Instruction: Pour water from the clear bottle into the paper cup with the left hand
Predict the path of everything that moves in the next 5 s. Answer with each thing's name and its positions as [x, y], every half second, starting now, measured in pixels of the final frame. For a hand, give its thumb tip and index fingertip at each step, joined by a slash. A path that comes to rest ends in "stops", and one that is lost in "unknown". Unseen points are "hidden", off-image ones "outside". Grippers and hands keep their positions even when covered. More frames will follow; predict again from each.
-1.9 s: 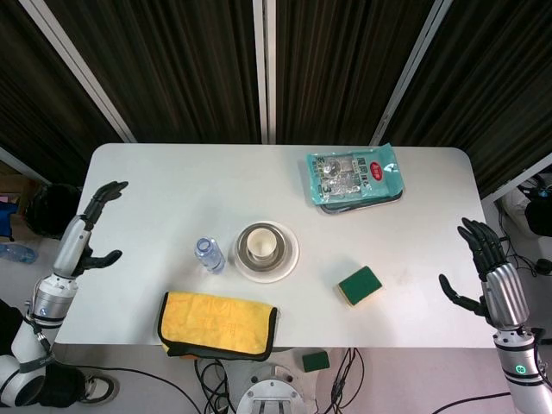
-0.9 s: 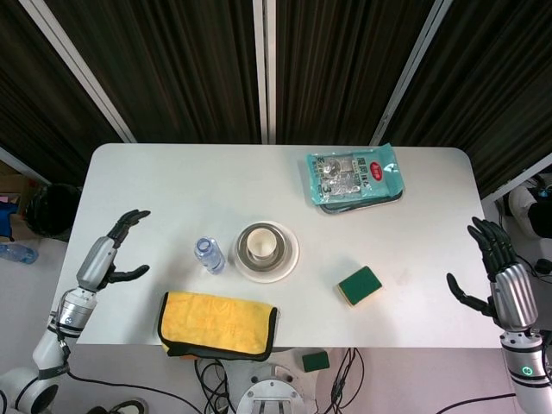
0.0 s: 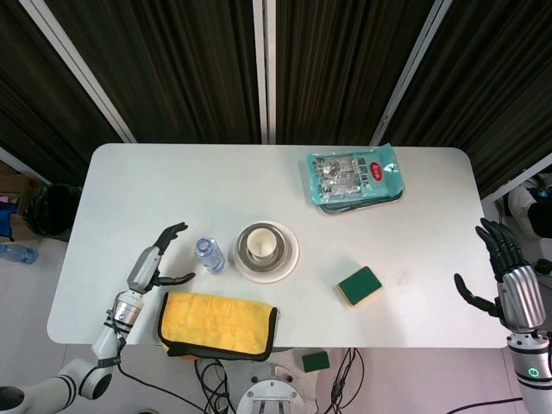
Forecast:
clear plastic water bottle: [210, 255] [210, 255] [210, 255] [210, 255] [209, 255] [207, 254] [197, 250] [191, 246] [202, 240] [215, 232] [218, 225]
left robot hand: [194, 274]/[187, 226] [209, 279]/[205, 229] [221, 278]/[222, 235] [227, 273]/[229, 238] [228, 268]/[230, 243] [224, 259]/[229, 245] [213, 252]/[214, 246] [208, 249]/[205, 242] [214, 249]/[215, 232] [223, 245]/[229, 220] [230, 240]/[239, 215]
right robot hand: [456, 274]/[476, 227] [458, 274]/[478, 226] [461, 273]/[481, 225] [463, 271]/[482, 224] [464, 271]/[482, 224] [462, 271]/[479, 224] [463, 271]/[480, 224] [464, 270]/[482, 224] [467, 269]/[487, 223] [470, 269]/[490, 223] [471, 269]/[491, 222]

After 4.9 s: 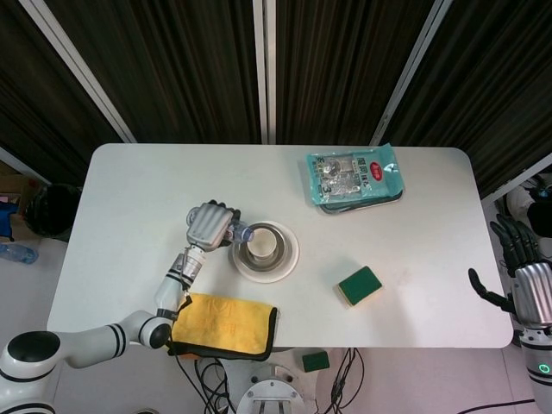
clear plastic water bottle: [218, 225] [216, 223] [218, 222] [218, 220] [218, 220] [217, 219] [218, 220] [221, 221] [225, 222] [204, 226] [185, 232]
left robot hand: [230, 241]/[239, 216] [228, 238]/[237, 212] [230, 236]/[240, 210] [231, 235]/[241, 209] [231, 235]/[241, 208] [230, 234]/[240, 208] [231, 234]/[240, 208] [233, 237]/[242, 210] [238, 235]/[235, 209] [223, 226]/[216, 212] [203, 229]/[198, 220]
right robot hand: [471, 269]/[491, 223] [472, 269]/[492, 222] [473, 268]/[493, 222] [474, 268]/[494, 222] [474, 268]/[494, 222] [473, 268]/[493, 222] [473, 268]/[493, 222] [474, 268]/[495, 222] [472, 267]/[491, 221] [467, 269]/[486, 223] [461, 272]/[479, 224]

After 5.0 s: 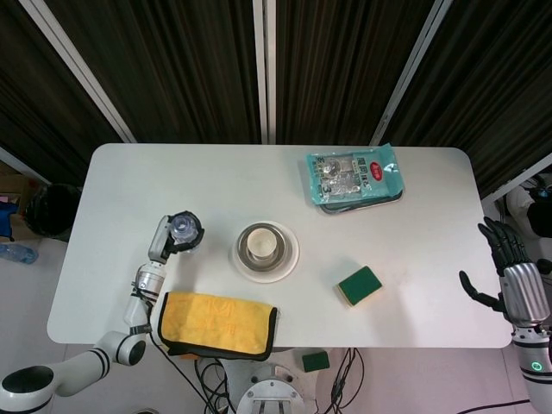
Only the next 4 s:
left robot hand: [203, 229]/[198, 220] [203, 235]/[198, 226] [203, 235]/[203, 225] [203, 236]/[205, 222] [202, 237]/[199, 211] [199, 243]/[188, 204] [189, 247]/[172, 200] [157, 249]/[131, 202] [97, 254]/[76, 207]
right robot hand: [461, 272]/[479, 224] [460, 273]/[476, 225] [460, 273]/[476, 225] [461, 273]/[476, 225] [460, 272]/[476, 225] [460, 272]/[476, 225] [461, 272]/[477, 225] [462, 274]/[480, 227] [474, 282]/[491, 235]

